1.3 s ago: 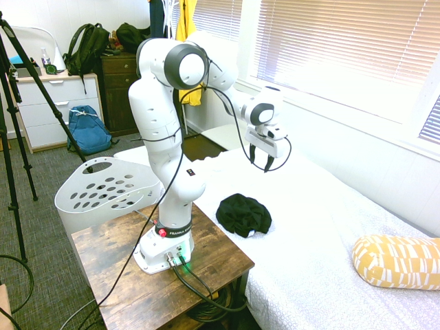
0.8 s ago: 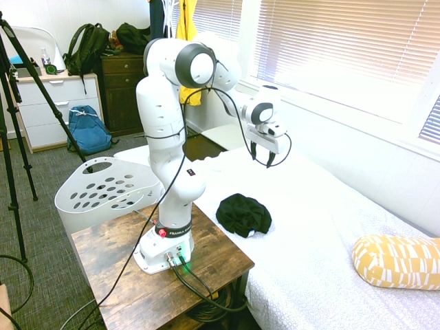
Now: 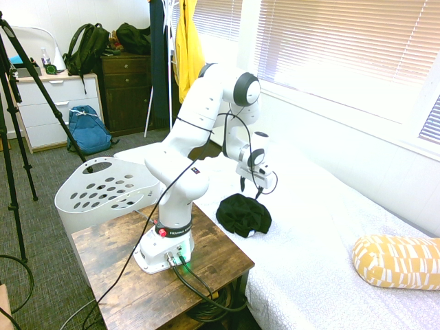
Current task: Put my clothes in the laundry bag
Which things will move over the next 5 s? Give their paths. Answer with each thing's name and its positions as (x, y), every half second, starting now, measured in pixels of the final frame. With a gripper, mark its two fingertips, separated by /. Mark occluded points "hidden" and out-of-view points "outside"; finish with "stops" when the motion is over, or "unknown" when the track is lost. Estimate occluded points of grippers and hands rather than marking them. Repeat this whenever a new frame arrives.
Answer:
black garment: (243, 215) (243, 215) (243, 215) (244, 213) (247, 206) (250, 198) (233, 177) (187, 134) (154, 125) (133, 146) (113, 166)
gripper: (258, 196)/(245, 188) (248, 225)/(235, 218) (248, 230)/(235, 223) (246, 227)/(236, 222) (243, 223)/(239, 221) (250, 208)/(248, 207) (251, 159)/(249, 158) (206, 109)/(203, 109) (142, 99)/(139, 99) (114, 127)/(111, 127) (111, 141)/(108, 140)

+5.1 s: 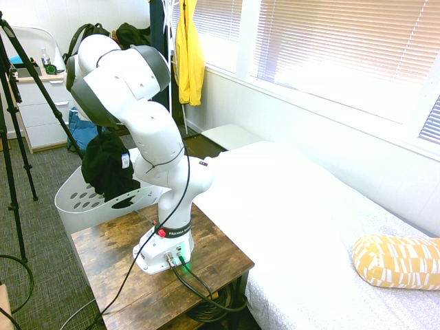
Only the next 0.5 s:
gripper: (111, 141)/(108, 140) (133, 140)/(122, 140)

